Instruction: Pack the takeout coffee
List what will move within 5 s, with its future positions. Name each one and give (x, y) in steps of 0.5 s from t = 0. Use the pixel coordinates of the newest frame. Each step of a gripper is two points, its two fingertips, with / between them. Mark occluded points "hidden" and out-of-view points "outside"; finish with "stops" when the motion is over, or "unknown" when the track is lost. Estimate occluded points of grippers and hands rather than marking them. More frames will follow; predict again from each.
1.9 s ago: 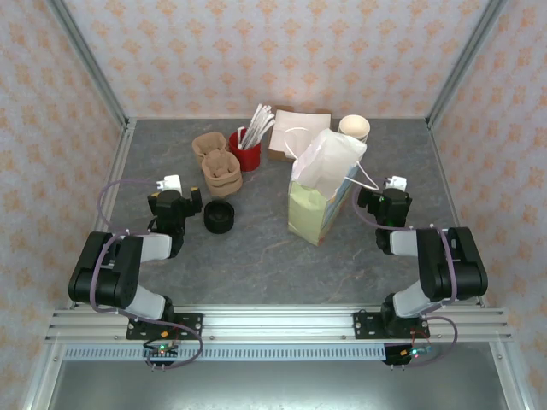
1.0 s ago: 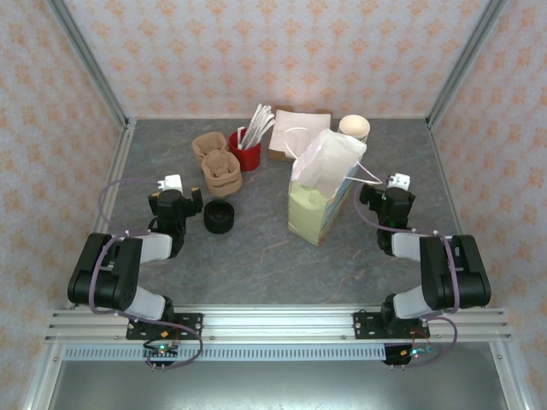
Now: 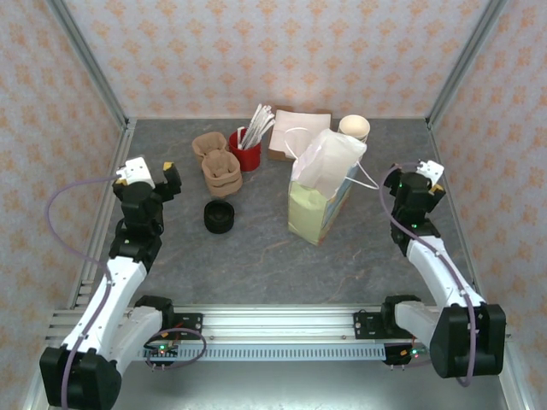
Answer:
green paper cup: (354, 131) (354, 131) (354, 131) (353, 131) (353, 131) (355, 124) (357, 117) (377, 101) (394, 172) (350, 245) (296, 263)
robot's left gripper: (130, 175)/(165, 165) (124, 169)/(158, 153) (144, 178)/(177, 165) (144, 180)/(176, 167) (141, 180)/(173, 167) (140, 180)/(173, 167) (141, 179)/(174, 166) (142, 172)/(175, 160) (161, 179)/(192, 169) (179, 200)/(207, 191) (189, 214)/(213, 205)
robot's right gripper: (402, 168)/(432, 184) (389, 131)/(410, 149) (364, 124)/(379, 136) (360, 124)/(372, 134) (363, 127)/(370, 133) (365, 129)/(367, 131) (370, 123)/(370, 123) (392, 102)/(392, 102) (430, 168)/(430, 168) (372, 249)/(372, 249) (311, 256)/(311, 256)

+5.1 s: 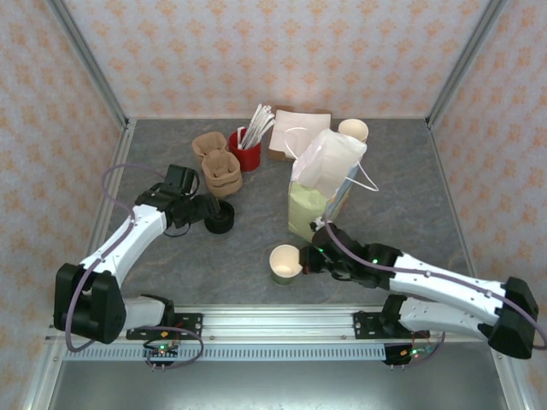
green paper cup: (285, 264) (272, 258) (259, 252) (248, 247) stops
black cup lid: (219, 214) (219, 214) (219, 214) (219, 213) (219, 211) (220, 208) (223, 200) (225, 200) (227, 201) (235, 197) (244, 215)
robot's left gripper: (190, 216)/(212, 208) (199, 216)/(210, 212) (201, 215)/(206, 213) (201, 215)/(208, 213) (204, 216)/(207, 214) (202, 211)/(205, 210) (205, 201)/(208, 201) (209, 203)/(212, 202) (209, 203)/(213, 202) (194, 183)/(216, 185) (214, 196)/(227, 214)
robot's right gripper: (302, 255)/(302, 255) (269, 242)/(269, 242) (264, 237)/(264, 237) (264, 237)/(264, 237) (260, 237)/(267, 236) (255, 220)/(267, 220) (232, 192)/(246, 193) (238, 196)/(250, 197) (242, 199)/(242, 199) (250, 198)/(250, 198) (257, 220)/(257, 220)

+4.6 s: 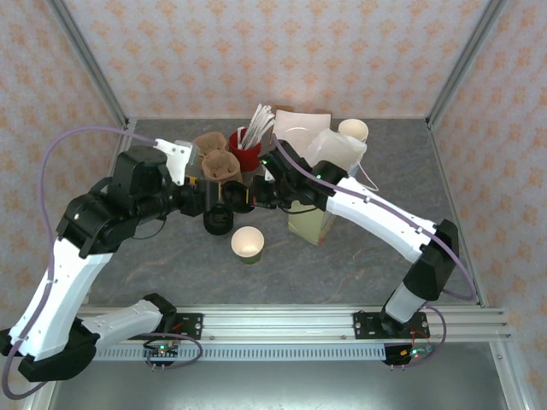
black cup lid: (237, 196) (245, 219) (251, 235) (252, 239) (253, 239) (254, 240) (255, 239) (257, 241) (258, 241) (258, 236) (253, 235)
robot's left gripper: (196, 181)/(216, 185) (216, 200)/(229, 224) (235, 217)/(239, 249) (242, 227)/(242, 246) (243, 226)/(243, 251) (247, 236)/(246, 248) (246, 234)/(245, 248) (248, 235)/(247, 249) (250, 240)/(250, 245) (257, 235)/(257, 237) (244, 232)/(244, 233)
robot's right gripper: (251, 199)/(251, 199) (259, 224)/(259, 224) (262, 237)/(262, 237) (261, 238)/(261, 238) (261, 240)/(261, 240) (263, 240)/(263, 240) (264, 238)/(264, 238) (266, 240)/(266, 240) (268, 239)/(268, 239) (284, 208)/(294, 207) (276, 217)/(284, 218)

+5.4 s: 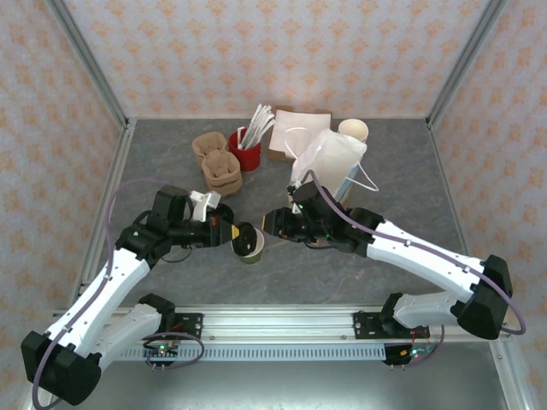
black cup lid: (244, 238) (246, 238) (247, 240) (251, 241) stops
robot's left gripper: (236, 233)/(237, 233) (237, 232)/(237, 232) (236, 235)/(238, 234) (234, 240)/(239, 237) (234, 239)/(240, 235) (234, 239)/(240, 235) (238, 244)/(245, 240) (237, 240)/(248, 236) stops
robot's right gripper: (265, 224)/(273, 226) (259, 227)/(269, 230) (257, 229)/(266, 232) (256, 230)/(266, 233) (255, 230)/(267, 233) (256, 229)/(269, 233) (257, 229)/(271, 234) (259, 231)/(273, 235) (263, 234)/(276, 237) stops

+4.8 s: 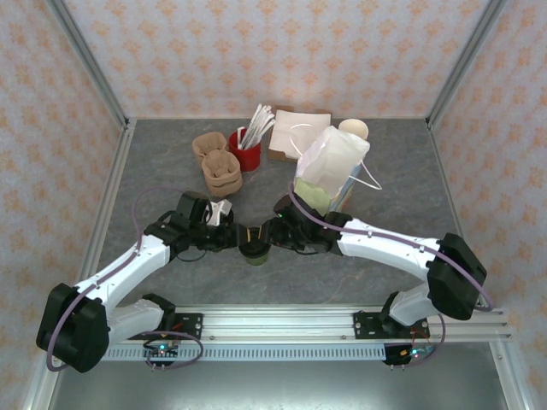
robot's left gripper: (238, 242)/(250, 238) (238, 242)/(249, 239) (239, 242)/(249, 240) (240, 242)/(250, 240) (238, 241)/(249, 238) (236, 232)/(250, 229) (212, 204)/(227, 197) (194, 181)/(209, 169) (198, 169)/(209, 160) (202, 173)/(209, 167) (204, 173)/(209, 169)
robot's right gripper: (265, 234)/(276, 237) (265, 235)/(276, 238) (266, 237)/(276, 239) (266, 237)/(275, 239) (265, 236)/(277, 239) (265, 237)/(279, 240) (258, 227)/(274, 231) (254, 208)/(268, 209) (286, 192)/(299, 194) (302, 193)/(315, 194) (305, 195)/(319, 196)

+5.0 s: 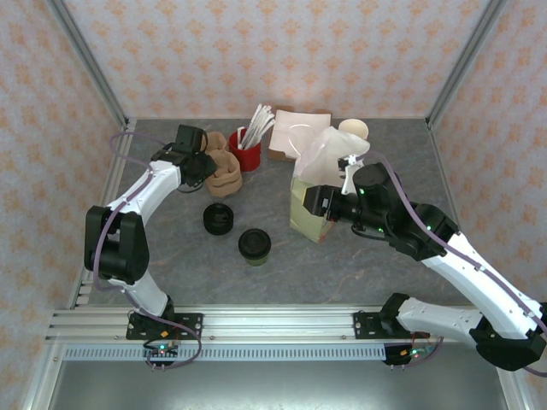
brown pulp cup carrier: (216, 158) (218, 156) (218, 153) (212, 137) (215, 115) (234, 124) (244, 133) (246, 133) (246, 132) (254, 149) (267, 190)
robot's left gripper: (204, 173)/(209, 169) (208, 169)/(210, 167) (209, 160)/(209, 160) (204, 139)/(205, 139) (198, 124)/(198, 124) (209, 149)/(209, 149) (217, 152)/(217, 152) (218, 153)/(218, 153) (219, 153)/(219, 153) (203, 142)/(219, 145) (247, 162)/(261, 182)
robot's right gripper: (305, 195)/(319, 196) (305, 195)/(319, 197) (307, 194)/(321, 196) (307, 188)/(320, 191) (289, 170)/(299, 174) (271, 157)/(278, 159) (268, 150)/(274, 151) (267, 155)/(269, 155) (263, 157)/(263, 157) (273, 172)/(273, 172) (286, 204)/(286, 204)

